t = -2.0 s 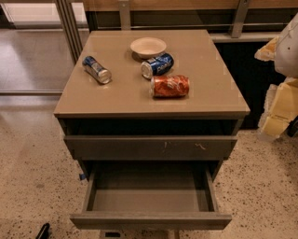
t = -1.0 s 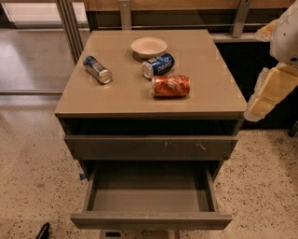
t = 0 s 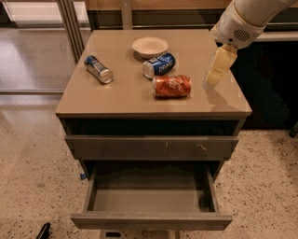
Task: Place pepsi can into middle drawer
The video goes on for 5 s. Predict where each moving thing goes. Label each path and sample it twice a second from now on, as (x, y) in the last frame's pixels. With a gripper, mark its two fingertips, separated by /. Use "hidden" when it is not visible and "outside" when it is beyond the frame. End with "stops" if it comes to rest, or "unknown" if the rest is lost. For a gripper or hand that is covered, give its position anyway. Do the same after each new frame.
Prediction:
robot gripper: (207, 87)/(211, 32) (204, 87)/(209, 32) (202, 86)/(208, 34) (193, 77)/(195, 30) (182, 70)/(180, 26) (183, 70)/(183, 26) (186, 73)/(189, 29) (180, 75)/(185, 30) (173, 75)/(175, 31) (165, 76)/(166, 32) (160, 77)/(160, 35)

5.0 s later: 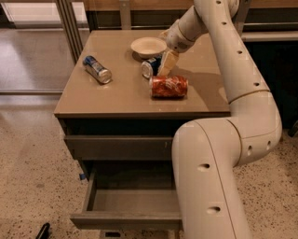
blue pepsi can: (158, 65) (158, 65) (158, 65) (157, 64) (157, 63) (157, 63) (157, 63) (156, 63) (160, 57) (166, 33) (169, 18)
robot gripper: (160, 77)/(160, 35) (156, 78)/(154, 37) (150, 75)/(151, 44) (147, 71)/(148, 51) (148, 69)/(148, 53) (148, 69)/(148, 53) (147, 69)/(147, 53) (147, 69)/(146, 53) (151, 62)/(150, 47) (156, 38)/(156, 21) (159, 23)/(159, 6)

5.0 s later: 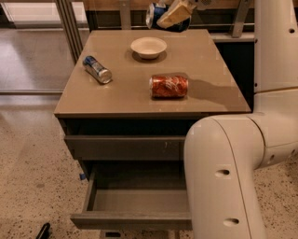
blue pepsi can: (169, 18) (166, 19) (168, 19) (172, 19) (176, 17) (172, 18) (168, 18) (166, 25) (165, 30) (163, 31) (157, 33)
robot gripper: (159, 23)/(159, 6) (157, 24)/(158, 7) (159, 22)/(160, 7) (163, 19)/(163, 6) (168, 10)/(168, 3) (163, 10)/(164, 3) (159, 10)/(160, 4) (156, 18)/(157, 12) (156, 20)/(158, 19) (155, 19)/(157, 20) (149, 20)/(152, 23)

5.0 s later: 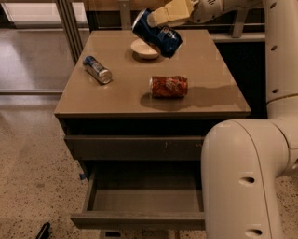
blue pepsi can: (157, 33) (155, 42) (157, 52) (161, 62) (166, 73) (162, 79) (159, 85) (159, 103) (164, 113) (165, 119) (164, 125)
robot gripper: (149, 20)/(152, 23) (151, 25)/(152, 32) (154, 33)/(155, 42) (160, 44)/(159, 53) (165, 54)/(163, 64) (161, 61)/(160, 70) (157, 68)/(156, 76) (157, 89)/(157, 95) (163, 101)/(162, 105) (163, 108)/(161, 112) (161, 114)/(160, 118)

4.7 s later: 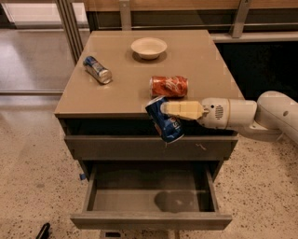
blue pepsi can: (164, 119) (164, 128) (165, 141) (167, 156) (167, 166) (167, 169) (165, 173) (163, 178) (163, 182) (162, 184) (161, 186)
robot gripper: (162, 108)/(161, 112) (161, 117)/(160, 120) (162, 131)/(161, 134) (163, 146)/(162, 148) (162, 157)/(162, 158) (163, 159)/(163, 161) (160, 164)/(160, 166) (158, 168)/(158, 171) (159, 172)/(159, 176) (158, 174)/(158, 178) (157, 176)/(157, 180)

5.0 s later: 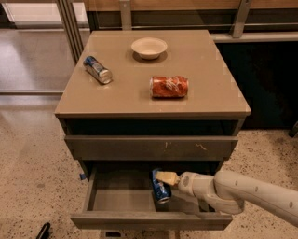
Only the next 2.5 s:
blue pepsi can: (161, 186) (160, 189) (160, 190) (157, 190) (148, 188) (142, 187)
robot gripper: (157, 176)/(157, 180) (156, 178)/(156, 183) (155, 179)/(156, 184) (154, 179)/(156, 184) (152, 177)/(156, 185) (151, 176)/(157, 185)

